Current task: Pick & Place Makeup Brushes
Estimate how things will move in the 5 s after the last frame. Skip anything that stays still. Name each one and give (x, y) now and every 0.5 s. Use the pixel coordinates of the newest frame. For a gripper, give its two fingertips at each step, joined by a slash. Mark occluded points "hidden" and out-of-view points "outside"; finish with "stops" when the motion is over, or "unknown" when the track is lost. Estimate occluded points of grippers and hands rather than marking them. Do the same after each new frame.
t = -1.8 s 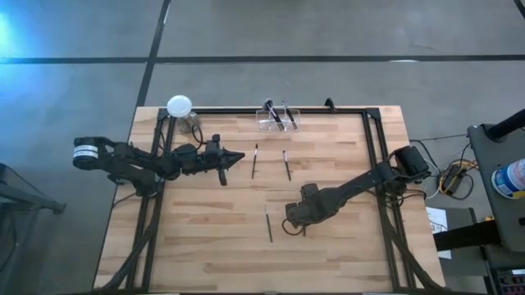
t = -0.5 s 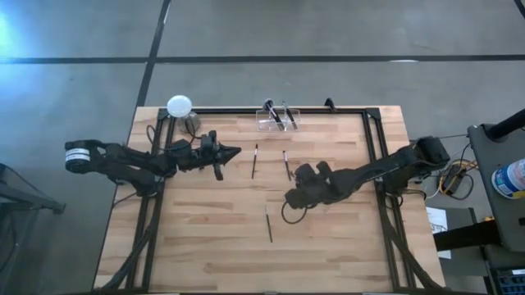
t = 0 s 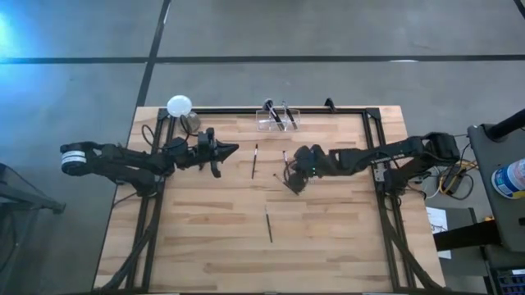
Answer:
thin black makeup brush: (286, 184) (286, 185) (286, 186) (279, 184) (267, 177) (256, 161) (253, 158) (252, 156) (253, 157) (256, 141) (259, 116)
robot's left gripper: (238, 145)/(238, 145) (239, 146)/(239, 146) (239, 146)/(239, 146) (239, 146)/(239, 146) (240, 151)/(241, 155) (241, 148)/(241, 152) (248, 148)/(248, 152) (249, 150)/(248, 154) (254, 150)/(254, 155) (256, 129)/(257, 130) (264, 100)/(264, 100)
robot's right gripper: (291, 168)/(291, 168) (296, 191)/(299, 186) (290, 200)/(294, 195) (292, 195)/(293, 194) (273, 184)/(273, 184) (260, 166)/(260, 165) (258, 164)/(258, 163) (257, 163)/(257, 163) (257, 165)/(257, 165) (265, 160)/(266, 155) (278, 153)/(279, 153)

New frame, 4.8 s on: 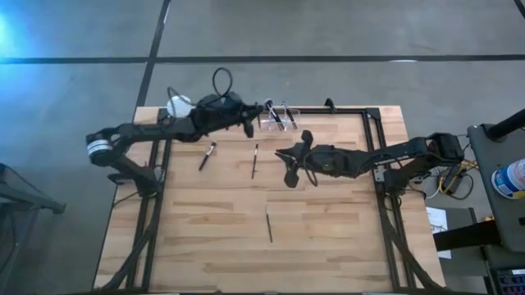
robot's left gripper: (261, 107)/(261, 108) (264, 98)/(264, 98) (265, 100)/(266, 100) (267, 103)/(268, 104) (264, 100)/(266, 101) (257, 98)/(257, 98) (255, 97)/(256, 97) (243, 119)/(244, 120) (217, 144)/(219, 145) (211, 143)/(216, 145) (213, 144)/(215, 145)
robot's right gripper: (276, 153)/(276, 151) (280, 154)/(280, 154) (280, 154)/(280, 154) (280, 155)/(280, 154) (280, 155)/(280, 154) (280, 155)/(280, 154) (280, 154)/(280, 154) (286, 151)/(286, 151) stops

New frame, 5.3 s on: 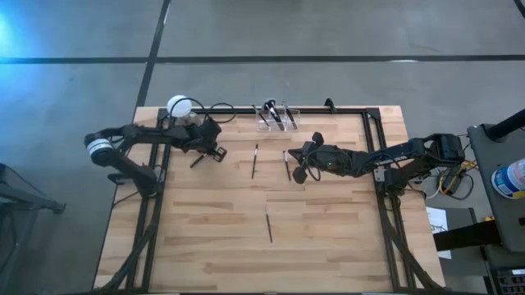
thick makeup brush with silver ferrule: (203, 157) (209, 154) (226, 154) (243, 154) (261, 129) (263, 112) (262, 110) (264, 111) (264, 113) (266, 115) (267, 117)
robot's left gripper: (215, 147)/(215, 147) (222, 142)/(222, 142) (230, 147)/(230, 147) (248, 144)/(248, 144) (260, 124)/(260, 124) (262, 97)/(262, 97) (264, 98)/(264, 98) (265, 100)/(265, 101) (264, 100)/(266, 101) (266, 103)/(268, 105) (267, 100)/(271, 103)
robot's right gripper: (288, 151)/(288, 151) (291, 155)/(291, 155) (294, 159)/(294, 159) (297, 160)/(297, 160) (292, 160)/(292, 160) stops

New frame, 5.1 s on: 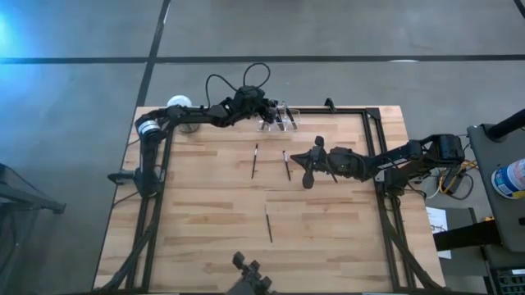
robot's left gripper: (268, 100)/(271, 102) (270, 103)/(274, 105) (270, 103)/(274, 105) (271, 104)/(273, 105) (266, 98)/(266, 98) (263, 99)/(263, 100) (264, 102)/(265, 103) (265, 112)/(266, 114) (264, 111)/(267, 113) (262, 118)/(263, 119) (242, 136)/(242, 136)

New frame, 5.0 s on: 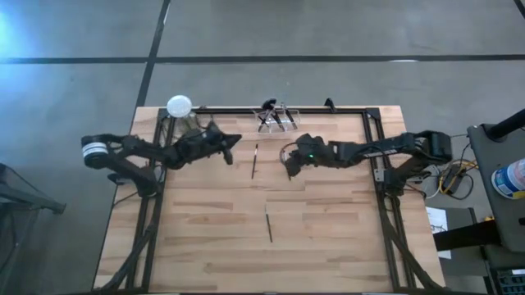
slim makeup brush with silver ferrule: (287, 166) (287, 166) (290, 164) (280, 141) (274, 128) (273, 152) (271, 170) (267, 174) (267, 174) (267, 171) (266, 162)
robot's right gripper: (290, 154)/(292, 152) (284, 155)/(289, 152) (282, 156)/(284, 155) (274, 140)/(275, 140) (279, 99)/(280, 99) (286, 99)/(286, 99) (278, 144)/(280, 141) (274, 175)/(278, 170) (275, 183)/(279, 179) (278, 182)/(278, 182) (275, 176)/(275, 176)

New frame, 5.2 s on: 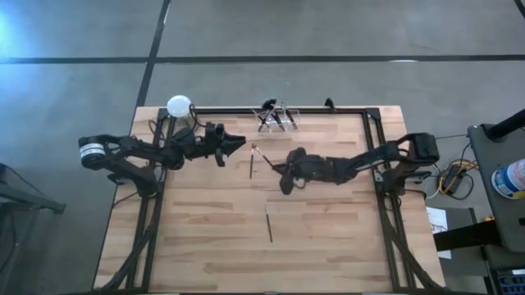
slim makeup brush with silver ferrule: (265, 158) (263, 153) (260, 149) (260, 137) (262, 122) (265, 113) (264, 113) (263, 114) stops
robot's left gripper: (245, 137)/(245, 140) (250, 138)/(250, 141) (252, 135)/(252, 138) (257, 136)/(257, 138) (261, 119)/(261, 120) (265, 103)/(265, 103) (262, 100)/(262, 100) (260, 99)/(262, 101) (256, 99)/(259, 101) (256, 143)/(256, 143) (250, 146)/(251, 147)
robot's right gripper: (273, 168)/(273, 168) (267, 153)/(267, 153) (266, 154)/(266, 153) (265, 155)/(266, 154) (274, 152)/(277, 148) (282, 150)/(283, 150) (283, 150)/(283, 150) (283, 150)/(283, 150) (283, 150)/(283, 150) (289, 160)/(289, 160) (294, 169)/(294, 169)

